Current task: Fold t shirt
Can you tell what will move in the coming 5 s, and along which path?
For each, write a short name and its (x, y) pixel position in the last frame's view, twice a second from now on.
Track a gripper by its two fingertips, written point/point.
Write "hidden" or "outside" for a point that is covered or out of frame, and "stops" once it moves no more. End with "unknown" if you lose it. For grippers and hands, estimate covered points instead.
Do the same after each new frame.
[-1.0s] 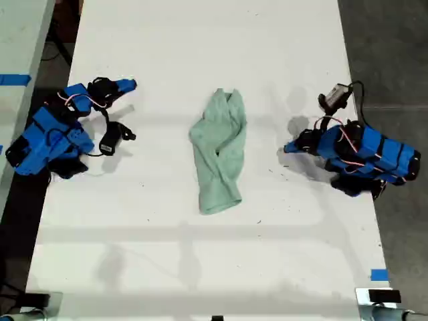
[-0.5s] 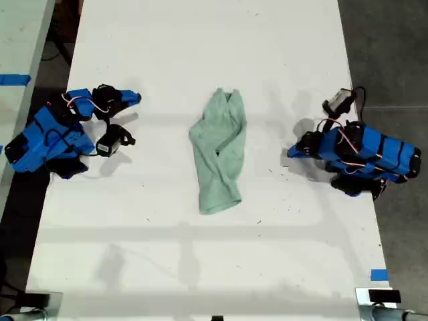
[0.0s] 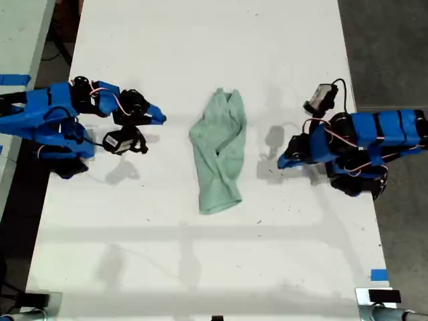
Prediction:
light green t-shirt: (219, 151) (219, 151) (219, 153) (219, 158) (220, 162) (218, 133) (218, 120) stops
robot's left gripper: (168, 112)/(168, 112) (198, 169)/(198, 169) (206, 197)/(204, 212) (212, 199)/(212, 199) (216, 202)/(216, 202) (208, 134)/(208, 134) (190, 56)/(193, 77) (145, 16)/(145, 16) (151, 95)/(151, 95) (142, 110)/(144, 115) (142, 110)/(144, 115)
robot's right gripper: (283, 165)/(281, 165) (256, 181)/(256, 181) (246, 188)/(230, 188) (241, 191)/(238, 190) (245, 211)/(244, 211) (241, 157)/(240, 157) (267, 102)/(244, 95) (293, 111)/(289, 109) (288, 160)/(285, 160) (286, 166)/(282, 168) (286, 165)/(283, 168)

